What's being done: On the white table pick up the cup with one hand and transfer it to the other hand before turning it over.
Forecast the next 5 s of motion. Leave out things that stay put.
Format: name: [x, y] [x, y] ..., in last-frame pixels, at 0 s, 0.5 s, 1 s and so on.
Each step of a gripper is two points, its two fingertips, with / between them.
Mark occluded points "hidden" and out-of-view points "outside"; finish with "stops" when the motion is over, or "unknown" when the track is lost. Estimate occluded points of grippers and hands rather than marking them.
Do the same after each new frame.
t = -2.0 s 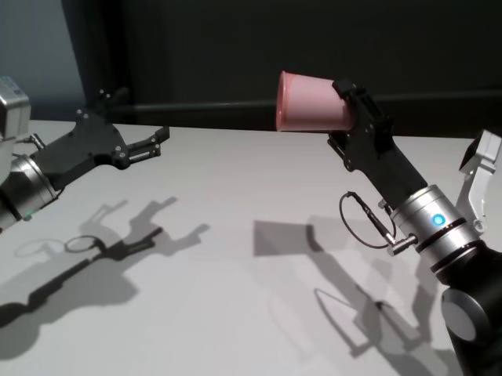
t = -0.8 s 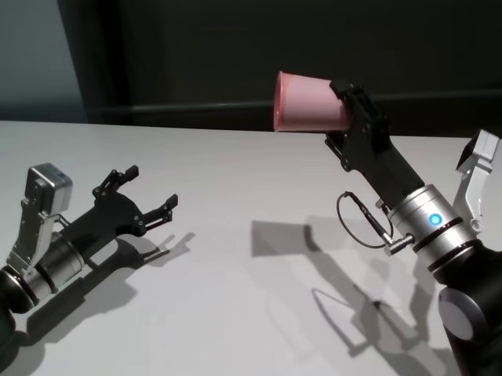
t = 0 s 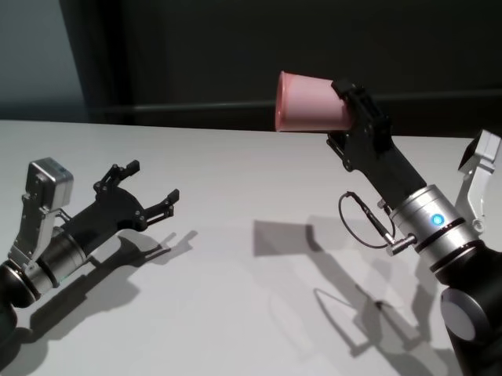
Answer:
pink plastic cup: [314, 103] [331, 108] [360, 105] [350, 115] [313, 140] [306, 174] [303, 205] [304, 212] [306, 218] [307, 225] [309, 224]
robot's right gripper: [336, 84]/[323, 115] [351, 88]/[340, 118] [376, 81]/[377, 111] [347, 83]/[369, 102] [307, 121]/[338, 125] [290, 157]/[323, 157] [287, 187]/[319, 183] [291, 207]/[323, 201] stops

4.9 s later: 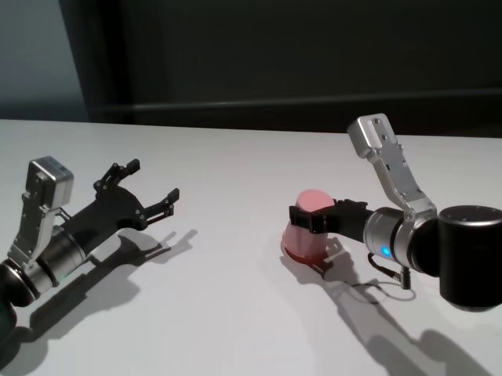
robot's right gripper: [292, 210]/[323, 204] [290, 210]/[325, 203] [287, 210]/[328, 202] [287, 210]/[329, 202] [287, 210]/[329, 202] [287, 199]/[331, 190] [297, 155]/[342, 148] [327, 116]/[371, 117] [366, 138]/[409, 142] [374, 171]/[418, 171] [374, 186]/[417, 186]

